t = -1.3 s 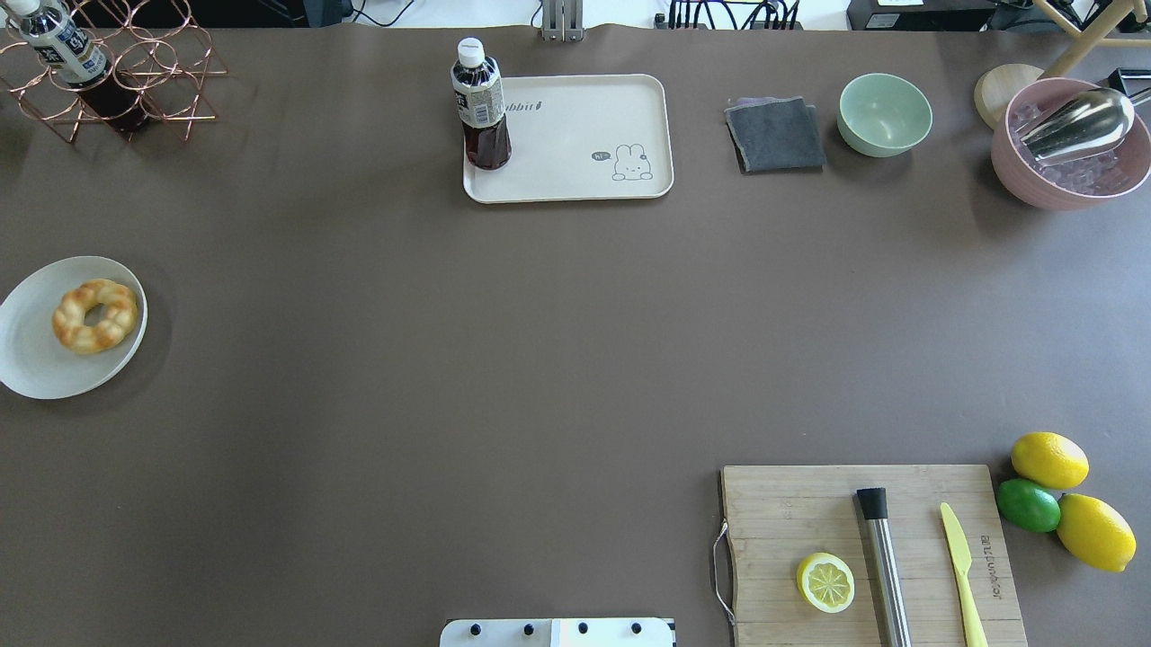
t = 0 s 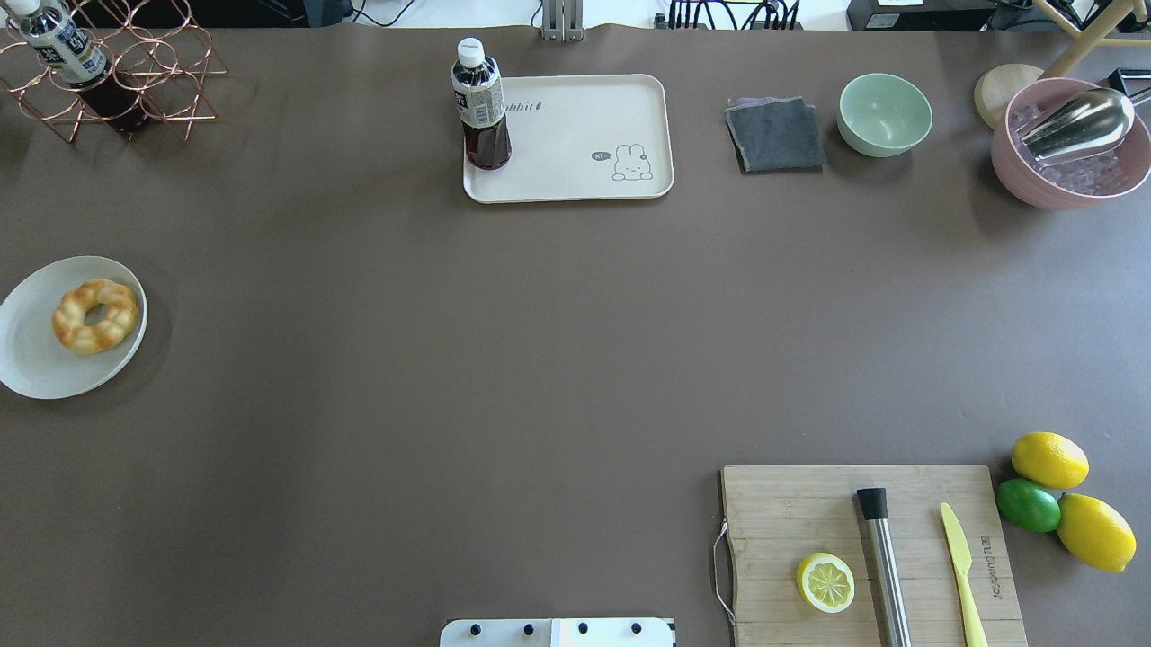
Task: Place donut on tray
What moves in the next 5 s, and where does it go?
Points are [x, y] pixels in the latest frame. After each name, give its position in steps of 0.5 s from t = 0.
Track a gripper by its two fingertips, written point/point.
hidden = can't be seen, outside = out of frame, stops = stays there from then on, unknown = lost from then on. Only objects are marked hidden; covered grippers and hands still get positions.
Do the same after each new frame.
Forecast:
robot's left gripper: outside outside outside outside outside outside outside outside outside/[23, 321] [0, 315]/[24, 321] [37, 317]/[41, 318]

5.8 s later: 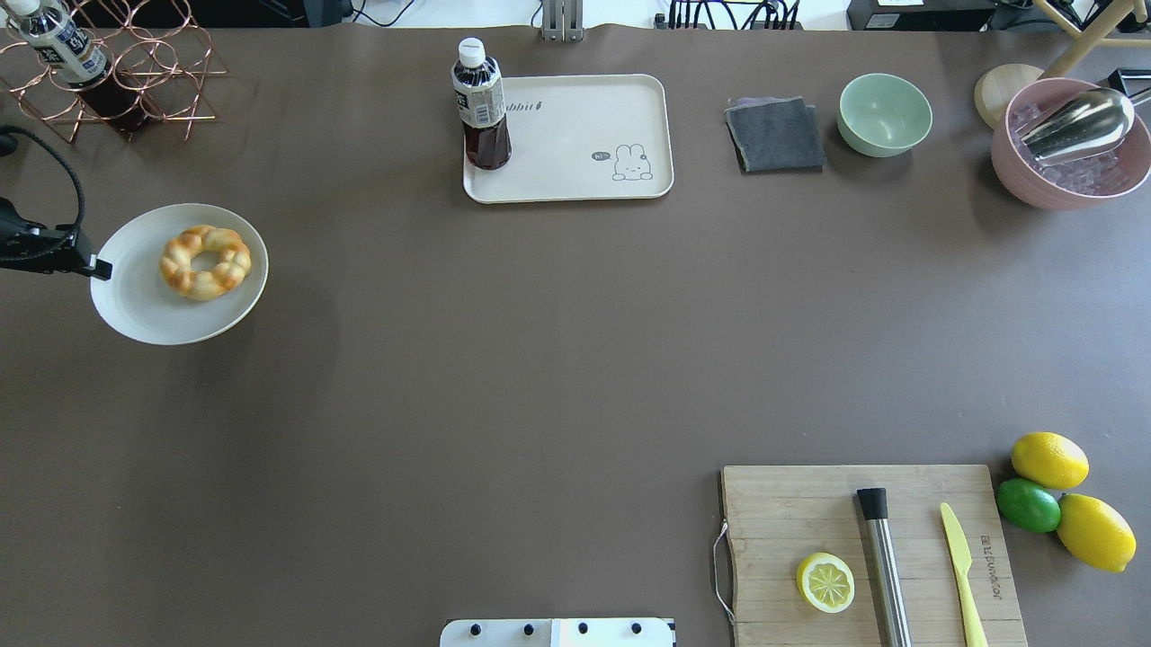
golden braided donut: [205, 262] [342, 279] [479, 296] [614, 313] [677, 332] [688, 332] [687, 318] [682, 297] stops
white round plate: [180, 273] [325, 295] [470, 317] [612, 339] [677, 357] [688, 358] [687, 345] [682, 324] stops
robot's left gripper: [166, 278]/[169, 277] [308, 310]/[311, 309] [460, 341]/[463, 339] [565, 373]/[568, 372] [601, 389]/[604, 388] [603, 384]/[606, 383] [597, 366]/[600, 364] [597, 351]/[600, 349] [599, 349]/[602, 347] [601, 348]/[604, 346] [589, 350]/[613, 336]
robot's right gripper: outside [1149, 273]/outside [1010, 263]/[1071, 286] [851, 274]/[910, 301] [744, 280]/[805, 305] [722, 308]/[782, 327] [734, 317]/[795, 334] [745, 328]/[801, 342] [749, 330]/[798, 343] [775, 340]/[777, 340] [770, 339]/[772, 339]

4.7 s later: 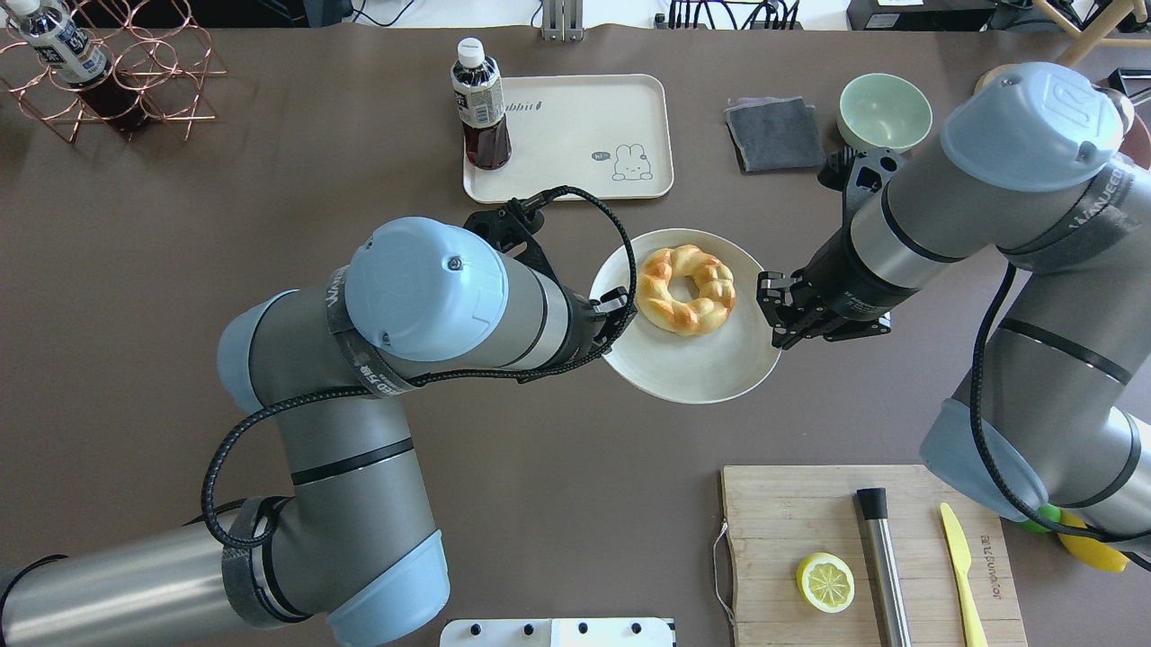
golden braided donut: [685, 289] [677, 293] [668, 271] [654, 209] [631, 148] [622, 124] [618, 122] [611, 123] [605, 125] stops
white round plate: [687, 316] [679, 320] [668, 296] [650, 230] [621, 164] [610, 138] [606, 135] [599, 136] [592, 136] stops
robot's left gripper: [601, 347]/[606, 344] [567, 352]/[620, 319] [508, 334]/[580, 288] [460, 330]/[534, 287] [418, 314]/[493, 278] [310, 279]/[389, 269] [191, 249]/[272, 252] [87, 240]/[169, 253] outside/[53, 239] outside/[6, 240] outside
robot's right gripper: [774, 340]/[776, 340] [765, 341]/[768, 341] [746, 291]/[748, 291] [699, 216]/[701, 217] [675, 182]/[676, 183] [664, 166]/[665, 167] [641, 170]/[643, 171] [634, 179]/[635, 180] [633, 174]/[636, 176] [618, 133]/[652, 162] [717, 151]/[778, 177]

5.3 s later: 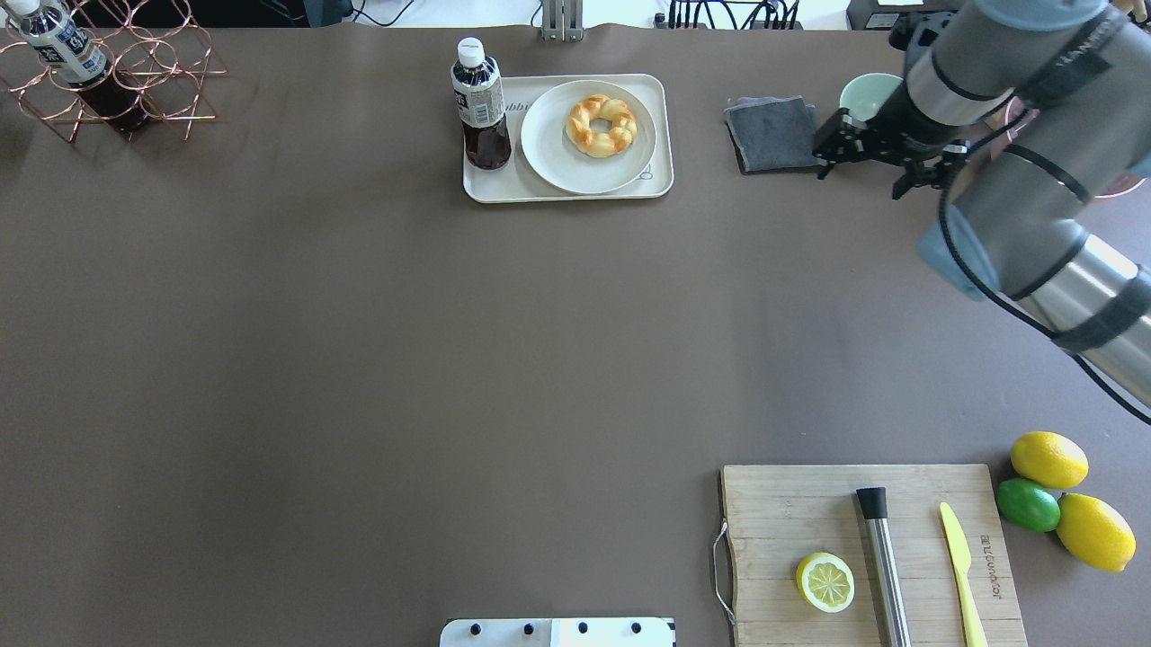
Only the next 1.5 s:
robot's right gripper: [812, 175]/[879, 194] [1015, 211]/[1089, 212] outside outside

